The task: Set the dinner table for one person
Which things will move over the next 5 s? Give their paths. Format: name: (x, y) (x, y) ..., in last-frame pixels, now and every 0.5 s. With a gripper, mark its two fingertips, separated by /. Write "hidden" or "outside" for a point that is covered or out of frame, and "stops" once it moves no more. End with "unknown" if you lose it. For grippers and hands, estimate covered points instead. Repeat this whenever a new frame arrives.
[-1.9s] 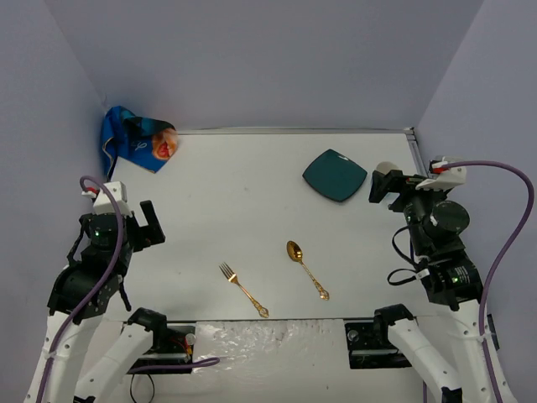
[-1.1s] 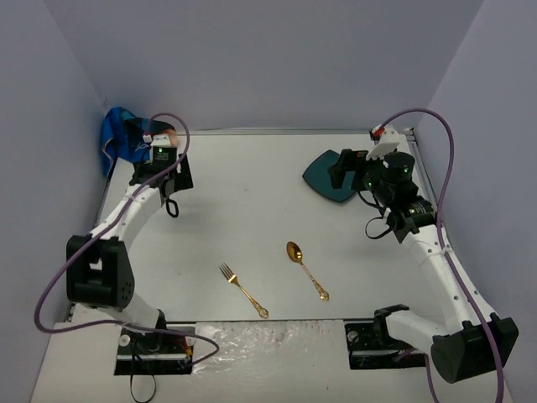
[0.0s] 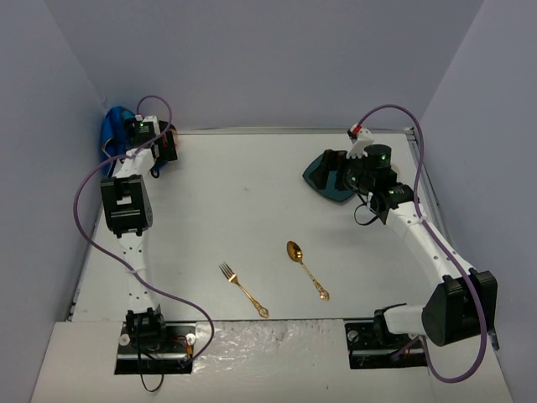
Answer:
blue Mickey placemat: (136, 139) (136, 139) (135, 149) (184, 187) (213, 204) (217, 207) stops
left gripper: (168, 130)/(141, 136) (161, 138)/(150, 140) (159, 146)/(155, 148) (232, 176)/(228, 176) (267, 150)/(239, 152) (243, 151)/(209, 153) (216, 166)/(184, 169) (207, 177)/(175, 180) (205, 188)/(173, 191) (206, 200)/(175, 204) (204, 198)/(177, 208)
right gripper: (320, 187)/(340, 189) (318, 188)/(338, 190) (313, 183)/(333, 184) (295, 188)/(314, 186) (292, 192)/(312, 191) (286, 214)/(304, 211) (283, 229)/(299, 227) (285, 228)/(297, 226) (284, 223)/(293, 221) (283, 220)/(287, 219) (288, 219)/(291, 217)

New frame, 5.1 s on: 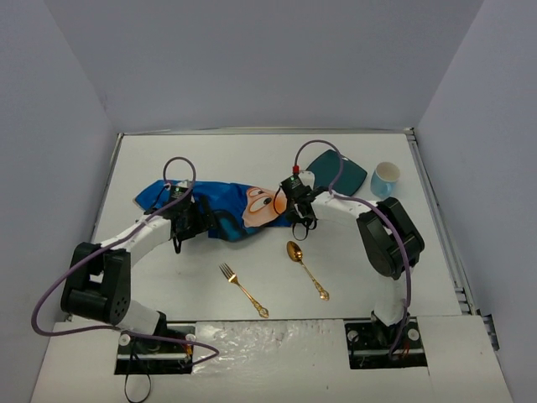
blue Mickey placemat: (219, 207) (219, 207) (221, 207) (221, 201) (213, 176) (212, 176) (234, 215) (226, 221) (217, 220) (213, 217) (212, 216)
gold fork: (243, 290) (243, 290) (243, 290) (243, 290) (243, 290) (243, 290) (243, 289) (237, 282) (231, 274) (228, 271) (228, 269)
left gripper: (203, 197)/(177, 208) (209, 200)/(186, 210) (212, 207)/(204, 210) (192, 192)/(188, 194) (147, 157)/(142, 160) (120, 168)/(116, 172) (133, 198)/(129, 201) (147, 195)/(144, 197) (148, 190)/(144, 192) (138, 160)/(109, 171) (138, 153)/(94, 174)
right gripper: (289, 218)/(292, 217) (289, 218)/(292, 217) (290, 219)/(294, 218) (296, 205)/(299, 204) (308, 147)/(310, 148) (327, 119)/(330, 121) (312, 121)/(314, 123) (283, 134)/(286, 135) (264, 137)/(268, 138) (263, 150)/(275, 149) (265, 191)/(284, 186)

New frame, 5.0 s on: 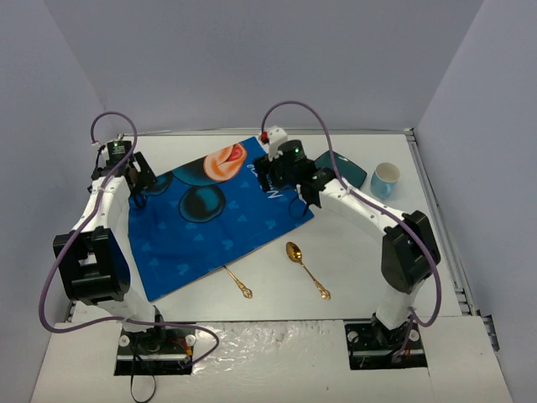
gold fork: (228, 269) (228, 270) (227, 270) (249, 280) (255, 283) stops
left gripper: (138, 153)/(94, 174) (166, 172)/(134, 188) (167, 177)/(136, 194) (167, 177)/(137, 195) (158, 160)/(122, 180) (159, 155)/(122, 175) (163, 160)/(131, 176) (125, 152)/(86, 168) (138, 153)/(101, 172) (145, 168)/(118, 187) (147, 174)/(124, 193)
right gripper: (265, 191)/(284, 186) (224, 262)/(240, 277) (230, 275)/(236, 281) (253, 286)/(258, 290) (252, 254)/(269, 248) (274, 213)/(294, 208) (283, 210)/(299, 206) (284, 209)/(299, 206) (288, 206)/(303, 203) (286, 202)/(301, 199) (283, 197)/(298, 193)

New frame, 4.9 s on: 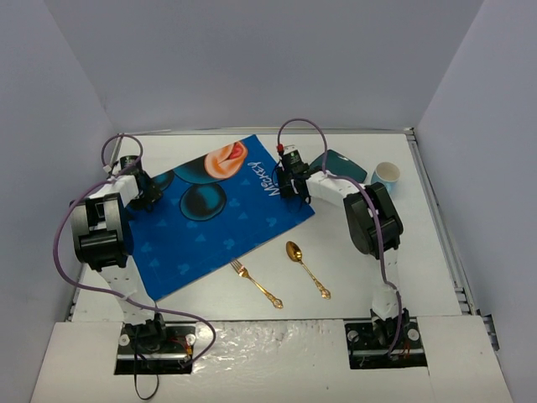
left gripper: (147, 174)/(124, 193) (145, 173)/(123, 192) (137, 144)/(99, 166) (165, 174)/(126, 185) (183, 194)/(146, 199) (185, 196)/(149, 201) (185, 195)/(149, 200) (185, 195)/(149, 200) (185, 195)/(149, 200) (185, 195)/(149, 200) (183, 187)/(145, 192)
right gripper: (283, 197)/(298, 194) (281, 192)/(297, 189) (288, 168)/(317, 169) (327, 192)/(379, 194) (333, 189)/(356, 201) (333, 191)/(347, 201) (334, 190)/(343, 200) (335, 186)/(342, 198) (338, 192)/(341, 198) (342, 199)/(344, 202) (336, 189)/(338, 193)

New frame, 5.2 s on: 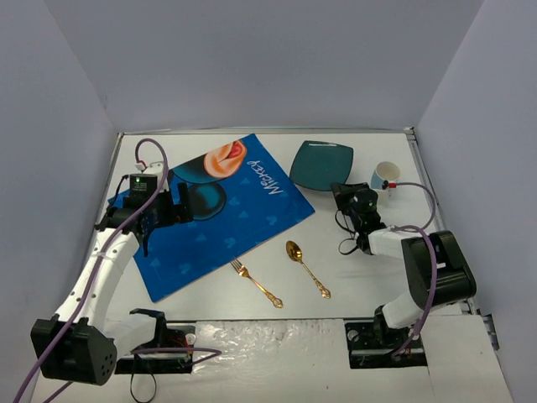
dark teal square plate: (321, 165) (226, 171) (209, 193) (208, 199) (208, 202) stops
left gripper: (182, 183)/(143, 188) (166, 164)/(124, 170) (163, 169)/(121, 176) (164, 173)/(122, 179) (164, 173)/(122, 180) (164, 173)/(122, 180) (164, 175)/(122, 181) (166, 177)/(125, 183) (172, 175)/(132, 181) stops
right gripper: (332, 184)/(335, 187) (246, 185)/(248, 188) (231, 201)/(234, 204) (230, 205)/(232, 209) (229, 208)/(231, 211) (230, 210)/(232, 213) (235, 197)/(249, 209) (290, 186)/(315, 190) (359, 181)/(413, 176) (370, 190)/(411, 183) (373, 193)/(402, 189)

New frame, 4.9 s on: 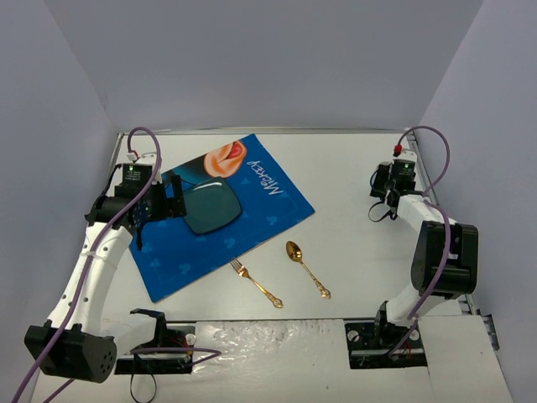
light blue mug: (385, 179) (385, 179) (385, 179) (387, 178) (368, 179) (299, 131) (258, 140) (250, 141) (247, 143) stops
left gripper: (175, 175)/(136, 181) (175, 176)/(136, 181) (175, 176)/(136, 181) (175, 177)/(135, 182) (175, 177)/(135, 182) (172, 183)/(133, 188) (172, 193)/(133, 198) (172, 199)/(133, 204) stops
right gripper: (372, 194)/(403, 190) (379, 190)/(400, 187) (383, 185)/(398, 184) (390, 179)/(395, 180) (373, 178)/(378, 179) (306, 134)/(310, 137) (266, 140)/(269, 143) (258, 141)/(261, 144) (257, 148)/(262, 150) (262, 163)/(275, 164) (267, 172)/(282, 171)

